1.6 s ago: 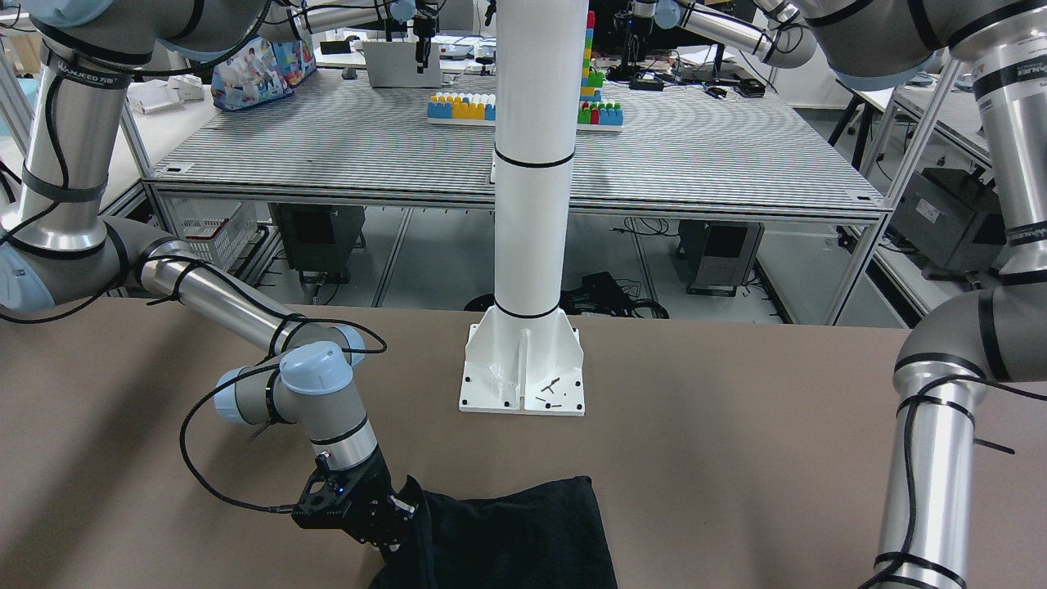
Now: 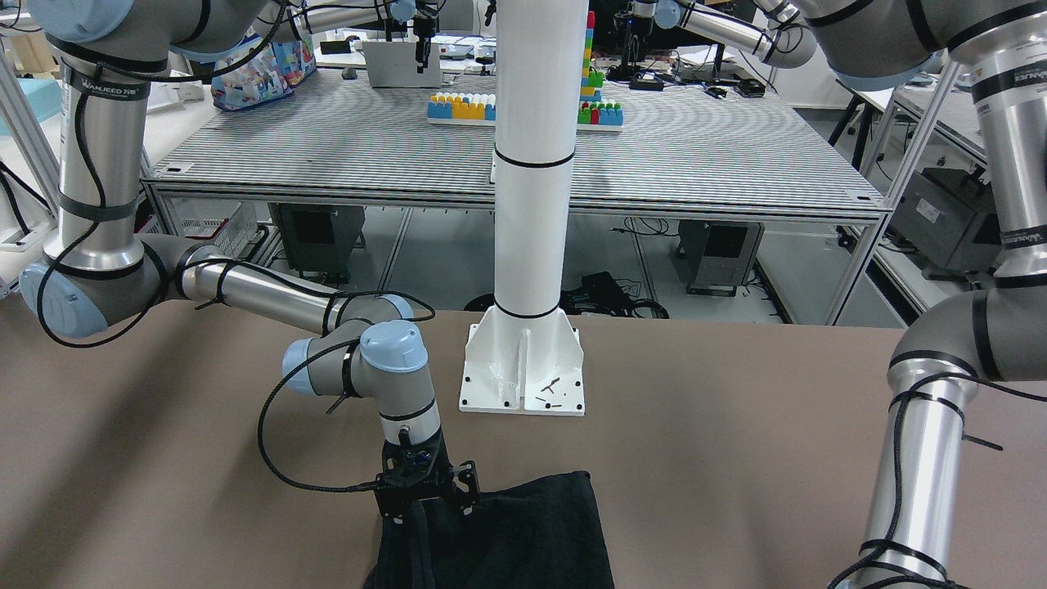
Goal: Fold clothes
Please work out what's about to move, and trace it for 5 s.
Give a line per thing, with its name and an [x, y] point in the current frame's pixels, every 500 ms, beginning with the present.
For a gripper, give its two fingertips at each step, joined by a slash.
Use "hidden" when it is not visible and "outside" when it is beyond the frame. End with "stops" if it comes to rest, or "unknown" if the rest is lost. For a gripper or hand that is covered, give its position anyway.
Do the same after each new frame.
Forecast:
black garment: [494, 546] [494, 546] [494, 546] [494, 546] [494, 546] [494, 546] [494, 546] [491, 545] [479, 538] [471, 533] [471, 533]
left gripper: [466, 510]/[399, 519] [447, 495]/[390, 509] [434, 491]/[394, 503] [427, 491]/[398, 500] [425, 491]/[399, 498] [419, 489]/[399, 494] [411, 486]/[399, 489] [405, 482]/[395, 484] [401, 473]/[382, 476] [399, 468]/[373, 471] outside

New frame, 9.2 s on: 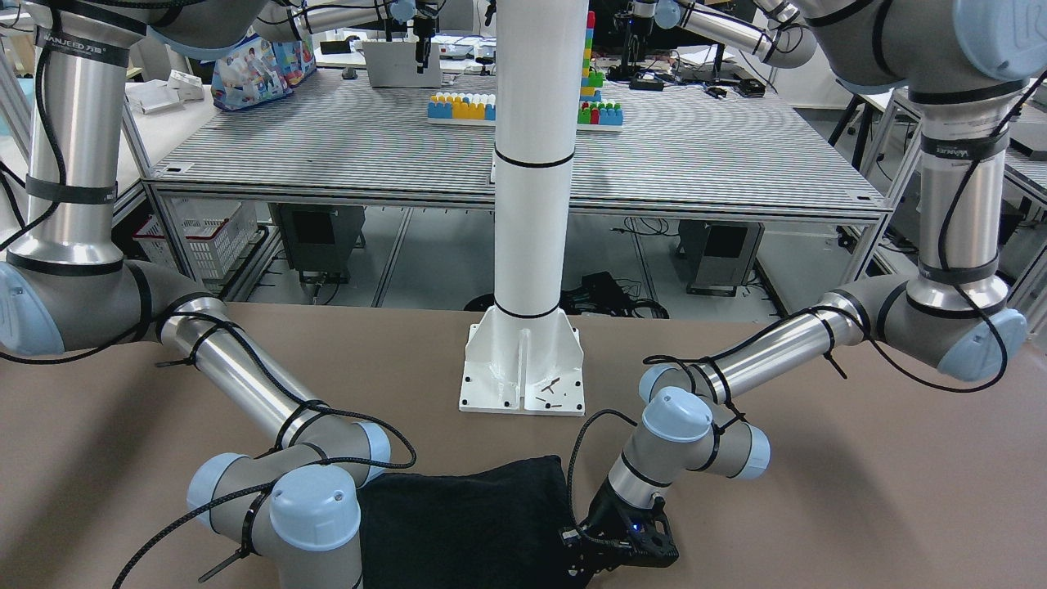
black garment: [465, 537] [487, 533] [504, 530] [507, 531] stops
right gripper: [571, 571]/[578, 574] [597, 563]/[604, 566] [618, 557]/[630, 561] [628, 555]/[655, 559] [638, 553]/[680, 557] [637, 532]/[683, 537] [624, 487]/[660, 493] [609, 455]/[636, 462] [596, 458]/[618, 466] stops

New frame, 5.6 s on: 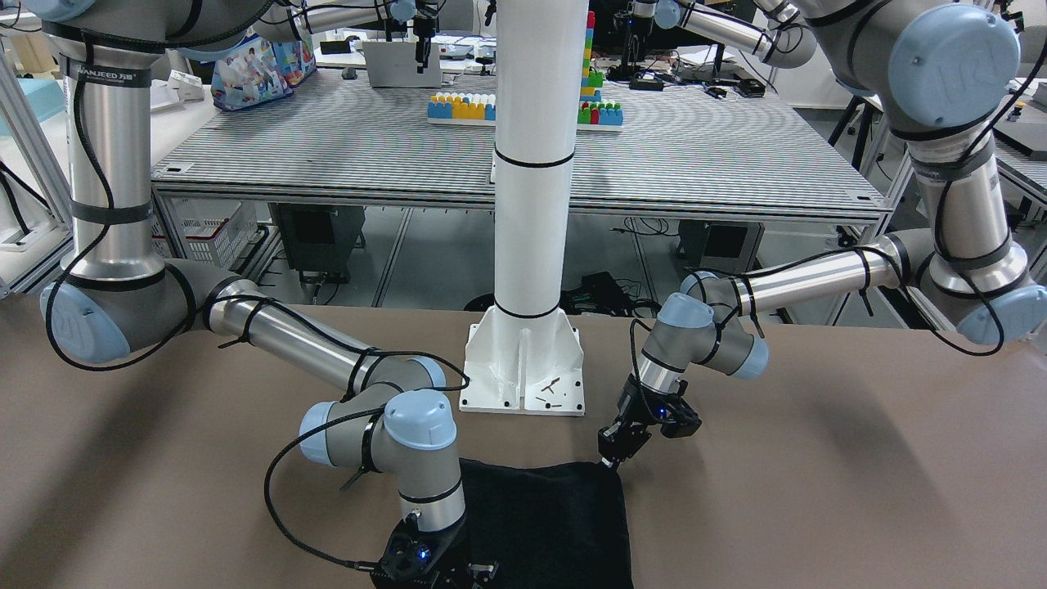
black garment: [514, 533] [514, 534] [514, 535] [514, 535] [514, 535] [513, 535] [512, 536] [512, 525] [512, 509] [511, 500] [502, 530]
left gripper: [486, 587]/[442, 586] [480, 554]/[441, 545] [474, 519]/[439, 505] [469, 488]/[438, 470] [465, 494]/[435, 477] [460, 499]/[433, 484] [452, 498]/[441, 494] [456, 471]/[449, 470] [464, 437]/[458, 436] [468, 414]/[461, 413] [443, 467]/[437, 466]
right gripper: [605, 463]/[612, 466] [605, 465]/[611, 469] [604, 468]/[611, 471] [604, 470]/[610, 473] [604, 470]/[610, 473] [604, 470]/[610, 473] [605, 472]/[612, 476] [602, 452]/[609, 455] [599, 425]/[605, 428] [597, 410]/[603, 413] [608, 483]/[614, 487]

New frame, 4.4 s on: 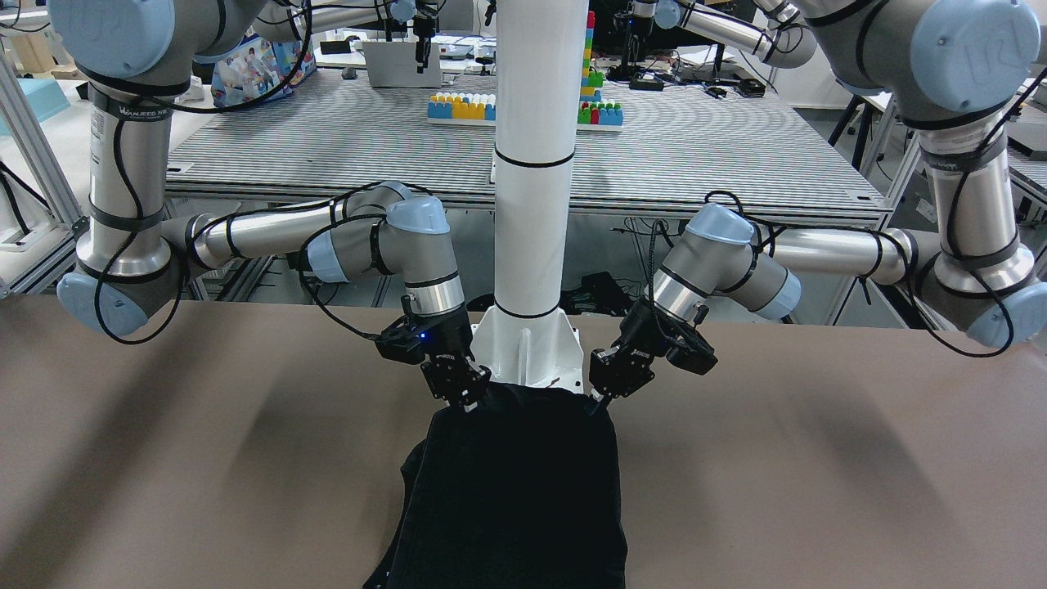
black garment: [512, 496] [503, 526] [492, 557] [472, 578] [483, 582] [494, 586] stops
left gripper: [471, 407]/[465, 406] [446, 460]/[440, 459] [423, 515]/[417, 515] [420, 586]/[412, 586] outside outside outside outside outside outside outside
right gripper: [595, 401]/[602, 404] [607, 474]/[613, 477] [615, 545]/[621, 549] [592, 587]/[600, 587] outside outside outside outside outside outside outside

